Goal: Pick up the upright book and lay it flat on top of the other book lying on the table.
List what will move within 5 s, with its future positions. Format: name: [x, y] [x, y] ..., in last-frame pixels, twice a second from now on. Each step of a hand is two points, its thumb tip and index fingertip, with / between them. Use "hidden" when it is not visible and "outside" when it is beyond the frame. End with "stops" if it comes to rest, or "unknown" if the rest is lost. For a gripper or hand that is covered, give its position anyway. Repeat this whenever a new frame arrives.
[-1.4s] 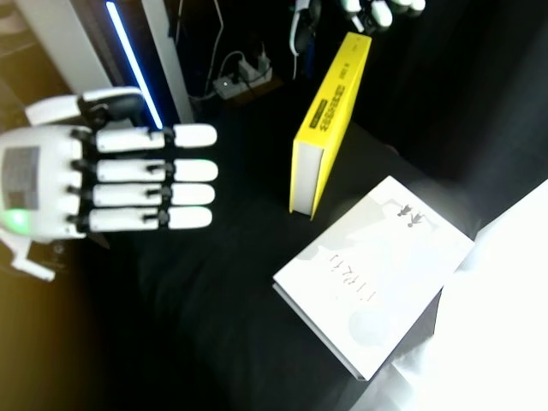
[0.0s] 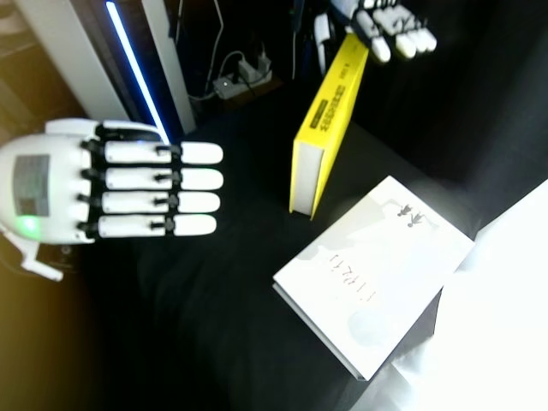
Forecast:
yellow book: [330, 127] [325, 130] [319, 134] [314, 137] [305, 136] [296, 135] [298, 141] [330, 169] [340, 198] [354, 211] [371, 220]
left robot hand: [159, 132]/[222, 153] [176, 120]/[239, 123] [192, 108]/[257, 93] [208, 96]/[274, 63] [225, 111]/[277, 97] [242, 125]/[279, 130] [248, 120]/[280, 122] [275, 124]/[307, 122] [299, 173]/[331, 183] [315, 193]/[350, 207] [330, 204]/[367, 219]
right robot hand: [325, 75]/[384, 60] [321, 70]/[373, 63] [317, 65]/[362, 67] [313, 60]/[350, 70] [305, 58]/[339, 53] [297, 55]/[327, 37] [302, 60]/[353, 28] [293, 78]/[347, 47] [290, 85]/[343, 50] stops

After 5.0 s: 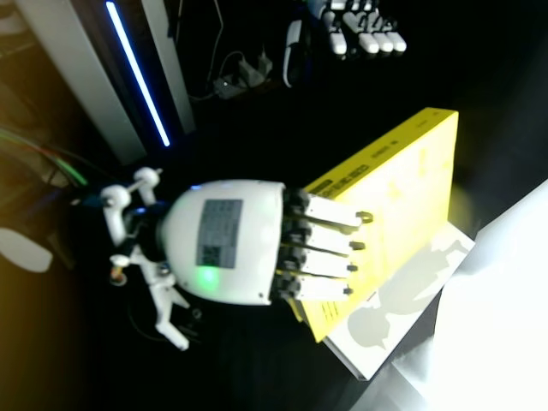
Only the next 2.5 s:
yellow book: [371, 220] [379, 230] [380, 237] [378, 247] stops
left robot hand: [330, 204]/[367, 219] [337, 210]/[374, 227] [327, 218]/[377, 241] [286, 206]/[357, 239] [231, 120]/[308, 140] [137, 82]/[218, 86]
right robot hand: [289, 86]/[340, 53] [289, 83]/[342, 52] [291, 83]/[344, 50] [295, 84]/[352, 52] [298, 84]/[354, 54] [310, 66]/[372, 20]

